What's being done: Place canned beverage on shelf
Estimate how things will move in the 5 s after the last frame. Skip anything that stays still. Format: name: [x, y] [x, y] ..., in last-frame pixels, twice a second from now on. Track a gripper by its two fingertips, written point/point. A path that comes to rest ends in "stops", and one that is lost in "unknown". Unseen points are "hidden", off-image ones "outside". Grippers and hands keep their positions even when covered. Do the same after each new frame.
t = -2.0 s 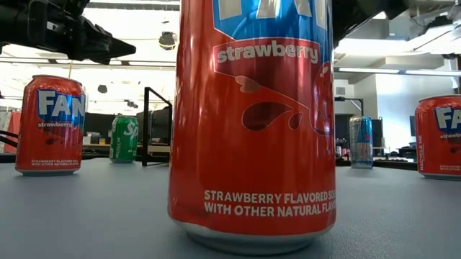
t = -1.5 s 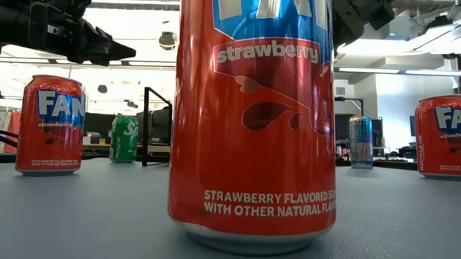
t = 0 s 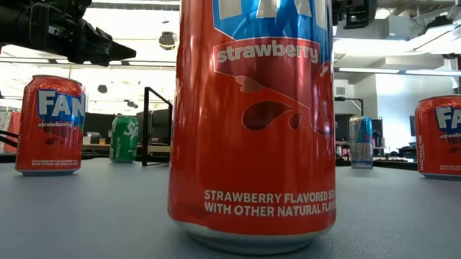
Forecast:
robot's right gripper: [263, 33]/[243, 36] [267, 69]/[250, 72] [237, 66]/[244, 70] [240, 54]/[249, 58] [225, 85]/[235, 87] [220, 102]/[230, 103] [223, 105]/[232, 105] [220, 114]/[229, 114] stops

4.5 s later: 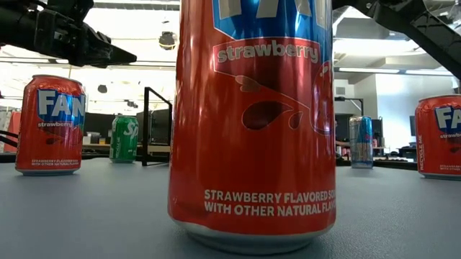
robot's right gripper: [218, 114]/[229, 113] [217, 114]/[230, 113] [213, 97]/[227, 97] [213, 97]/[226, 97] [215, 99]/[228, 101] [214, 101]/[226, 104] [210, 100]/[222, 104] [211, 101]/[223, 105] [208, 109]/[220, 112] [214, 111]/[227, 113] [213, 103]/[226, 105]

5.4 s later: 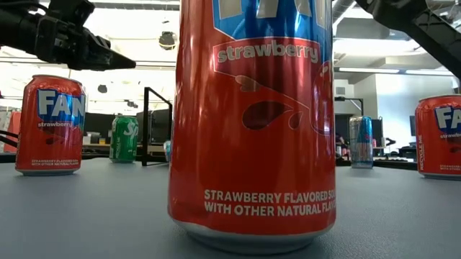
blue and silver slim can: [194, 152] [174, 154] [154, 157] [149, 158] [155, 158] [159, 158] [176, 142] [190, 141] [195, 145] hidden hidden
robot's right gripper: [221, 106]/[227, 110] [238, 129]/[233, 131] [216, 134]/[201, 131] [210, 142]/[194, 147] [221, 167]/[205, 165] [217, 172]/[204, 168] [232, 152]/[219, 151] [244, 143]/[231, 143] [250, 141]/[235, 139] [262, 129]/[247, 122] [257, 116]/[241, 107]

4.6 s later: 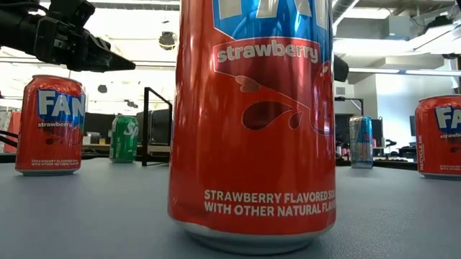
robot's right gripper: [262, 129]/[245, 120] [256, 112]/[240, 103] [253, 105]/[237, 97] [252, 99]/[237, 94] [251, 102]/[237, 97] [244, 105]/[231, 101] [240, 107]/[228, 103] [239, 109]/[223, 103] [236, 109]/[221, 103] [235, 109]/[219, 102] [235, 109]/[217, 101]

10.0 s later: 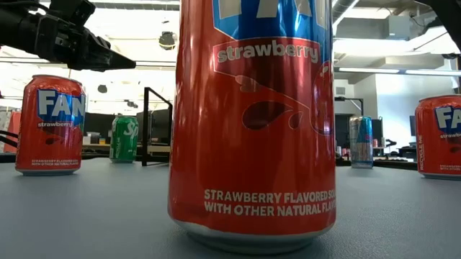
robot's right gripper: [235, 108]/[214, 97] [235, 104]/[215, 90] [256, 82]/[251, 69] [230, 74]/[235, 81] [219, 77]/[218, 83] [220, 82]/[220, 85] [216, 79]/[218, 82] [217, 74]/[219, 77] [229, 79]/[227, 86] [237, 63]/[232, 72] [239, 68]/[235, 75]

